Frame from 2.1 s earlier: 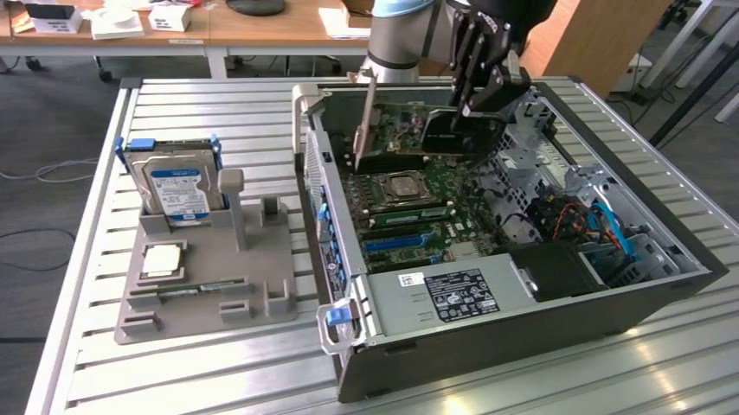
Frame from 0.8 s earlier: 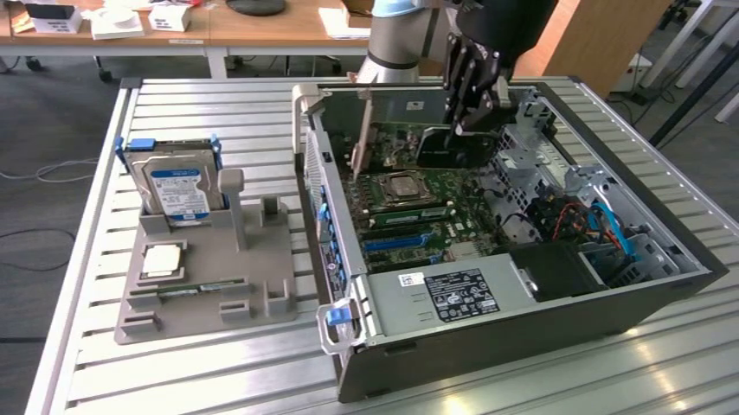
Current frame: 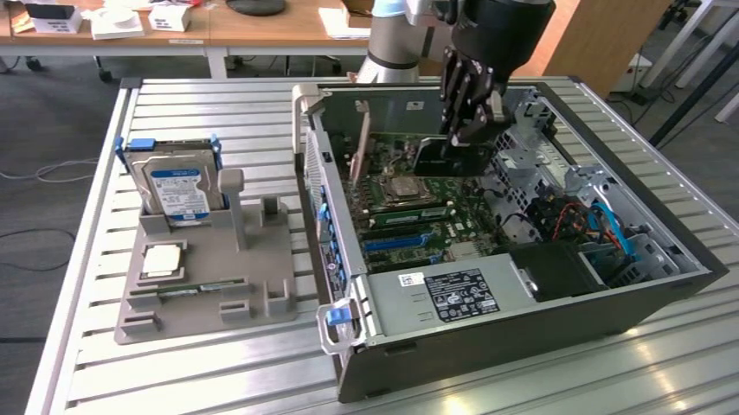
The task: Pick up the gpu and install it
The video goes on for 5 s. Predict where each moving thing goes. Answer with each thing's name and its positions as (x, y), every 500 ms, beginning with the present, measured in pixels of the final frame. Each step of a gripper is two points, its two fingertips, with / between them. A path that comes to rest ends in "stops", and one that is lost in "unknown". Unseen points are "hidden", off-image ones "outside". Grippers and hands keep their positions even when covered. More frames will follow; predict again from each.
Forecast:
graphics card: (416, 154) (415, 160) (414, 166) (413, 171) (412, 175) stops
robot gripper: (446, 153)/(445, 145) (444, 159)/(443, 151) (443, 165)/(442, 157) (442, 170)/(441, 162) (441, 174)/(440, 166) stops

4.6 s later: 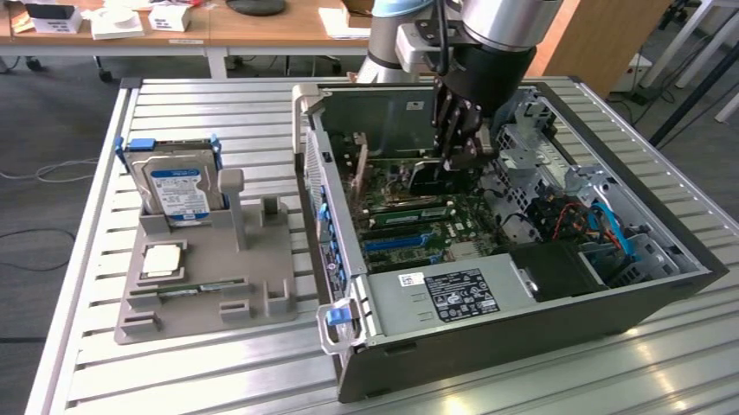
graphics card: (413, 179) (413, 180) (413, 183) (413, 186) (413, 186) (413, 188) (412, 191) (411, 194) (410, 198) (409, 201) (407, 205)
robot gripper: (442, 178)/(441, 169) (442, 179)/(441, 171) (442, 182)/(441, 173) (441, 184)/(440, 176) (441, 185)/(440, 177) (441, 187)/(439, 179) (440, 190)/(438, 182) (438, 194)/(437, 186) (437, 197)/(436, 189) (435, 200)/(434, 192) (434, 203)/(433, 195)

